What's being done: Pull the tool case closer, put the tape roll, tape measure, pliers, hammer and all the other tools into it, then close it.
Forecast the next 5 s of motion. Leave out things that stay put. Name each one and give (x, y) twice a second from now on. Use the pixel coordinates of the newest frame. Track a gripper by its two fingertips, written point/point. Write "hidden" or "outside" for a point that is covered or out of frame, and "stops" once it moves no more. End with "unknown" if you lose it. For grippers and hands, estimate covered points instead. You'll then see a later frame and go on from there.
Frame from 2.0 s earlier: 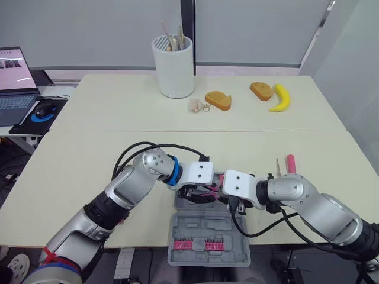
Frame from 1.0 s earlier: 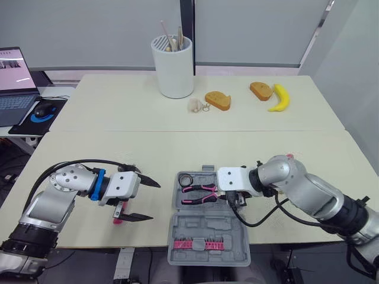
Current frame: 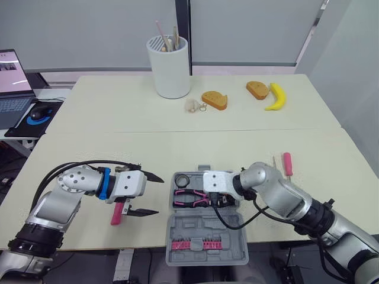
pink and black pliers: (199, 199) (199, 199) (199, 199) (199, 199) (199, 199) (199, 199) (199, 199) (202, 199) (204, 193) (206, 186) (204, 178)
grey tool case: (208, 219) (208, 219) (208, 219) (208, 219) (208, 219) (208, 219) (208, 219) (210, 220) (211, 213) (211, 205) (210, 196)
black tape roll: (184, 181) (184, 181) (184, 181) (184, 181) (184, 181) (184, 181) (184, 181) (187, 182) (189, 176) (191, 169) (190, 163)
pink tape measure: hidden hidden hidden hidden (226, 183) (226, 183) (226, 183) (229, 184) (230, 180) (231, 174) (230, 167)
left gripper: (165, 182)/(159, 212) (165, 180)/(160, 210) (165, 180)/(161, 209) (128, 184)/(133, 208) (91, 187)/(106, 206) (123, 202)/(128, 220) (156, 210)/(158, 215) (172, 207)/(172, 210) (178, 201)/(178, 203) (182, 194)/(183, 196) (183, 187)/(183, 188)
right gripper: (212, 199)/(212, 202) (208, 194)/(208, 198) (206, 198)/(206, 201) (239, 187)/(239, 190) (272, 177)/(272, 179) (280, 197)/(280, 199) (260, 209)/(259, 211) (246, 211)/(245, 213) (242, 205)/(241, 207) (240, 198)/(240, 200) (237, 190)/(237, 192)

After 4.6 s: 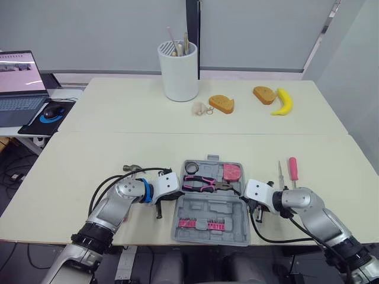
pink and black pliers: (206, 185) (204, 177) stops
grey tool case: (211, 204) (210, 194) stops
black tape roll: (191, 168) (190, 162) stops
pink tape measure: (232, 173) (229, 165) stops
left gripper: (183, 192)/(184, 194) (182, 185)/(183, 187) (182, 185)/(182, 186) (181, 184)/(182, 186) (172, 183)/(173, 185) (128, 183)/(134, 188) (77, 195)/(94, 203) (77, 204)/(96, 214) (112, 191)/(126, 209) (173, 170)/(179, 198) (201, 162)/(203, 194)
right gripper: (240, 196)/(239, 198) (237, 188)/(236, 190) (236, 187)/(235, 189) (237, 186)/(236, 188) (249, 183)/(249, 185) (292, 177)/(287, 182) (338, 182)/(323, 194) (343, 187)/(321, 206) (324, 184)/(305, 198) (296, 181)/(280, 184) (282, 180)/(269, 179)

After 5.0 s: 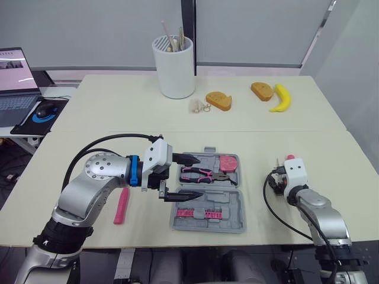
thin clear tester screwdriver: (280, 179) (275, 180) (269, 185) (262, 192) (255, 200) (255, 200) (255, 200) (255, 200) (268, 203) (275, 199) (273, 192)
left gripper: (201, 162)/(203, 194) (195, 165)/(198, 197) (192, 170)/(194, 203) (189, 177)/(189, 211) (187, 184)/(185, 219) (186, 182)/(185, 217) (190, 185)/(191, 220) (191, 186)/(193, 220) (194, 183)/(195, 217) (197, 180)/(199, 214) (201, 179)/(202, 213)
right gripper: (282, 180)/(269, 179) (277, 179)/(270, 179) (272, 180)/(265, 181) (268, 182)/(257, 183) (264, 185)/(248, 185) (252, 176)/(264, 201) (251, 195)/(270, 206) (252, 194)/(262, 200) (268, 196)/(273, 199) (277, 198)/(278, 201) (275, 195)/(272, 198)

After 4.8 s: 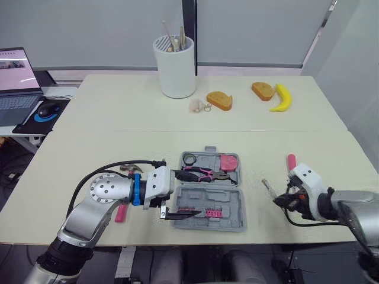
thin clear tester screwdriver: (273, 193) (272, 189) (268, 189) (266, 189) (265, 189) (262, 189) (242, 193) (216, 195) (205, 193) (203, 192) (202, 191)
left gripper: (200, 179)/(202, 212) (202, 180)/(203, 214) (203, 179)/(203, 214) (201, 180)/(202, 215) (200, 181)/(200, 216) (191, 182)/(191, 216) (160, 186)/(159, 218) (158, 186)/(158, 217) (160, 187)/(160, 219) stops
right gripper: (275, 198)/(273, 201) (274, 191)/(269, 192) (268, 186)/(258, 188) (269, 189)/(260, 191) (270, 192)/(262, 194) (265, 191)/(262, 193) (246, 192)/(244, 196) (219, 194)/(218, 198) (207, 192)/(207, 196) (205, 191)/(205, 194) (205, 189)/(204, 193)

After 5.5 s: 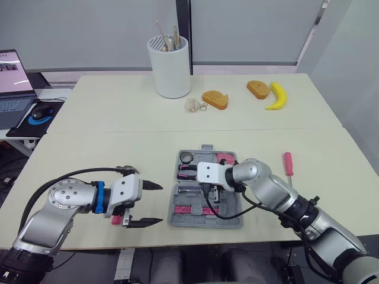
left gripper: (163, 188)/(163, 220) (163, 189)/(163, 220) (161, 188)/(162, 218) (140, 181)/(149, 205) (107, 171)/(127, 186) (100, 178)/(120, 191) (92, 185)/(114, 196) (86, 190)/(108, 199) (82, 192)/(105, 199) (79, 194)/(102, 199) (76, 199)/(98, 205)
right gripper: (204, 188)/(204, 191) (203, 190)/(203, 192) (197, 181)/(196, 184) (219, 170)/(219, 172) (263, 160)/(263, 163) (285, 171)/(280, 180) (308, 182)/(297, 198) (322, 187)/(307, 207) (325, 182)/(309, 202) (327, 178)/(310, 198) (324, 183)/(308, 203)

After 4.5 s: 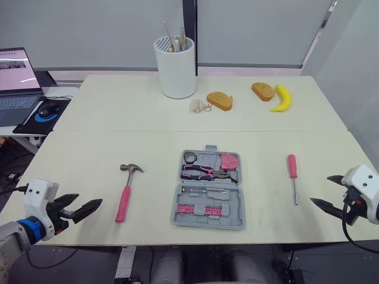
left gripper: (79, 194)/(102, 199) (76, 199)/(98, 205) (76, 201)/(98, 206) (82, 198)/(103, 204) (87, 196)/(108, 202) (90, 198)/(111, 203) (92, 197)/(114, 201) (96, 194)/(119, 195) (103, 186)/(127, 183) (113, 184)/(135, 180) (121, 180)/(133, 179)
right gripper: (327, 178)/(310, 198) (324, 183)/(308, 203) (322, 185)/(306, 205) (319, 178)/(305, 201) (314, 174)/(303, 200) (307, 174)/(300, 203) (299, 167)/(294, 197) (277, 156)/(273, 188) (249, 148)/(248, 181) (241, 143)/(240, 176) (242, 146)/(240, 178)

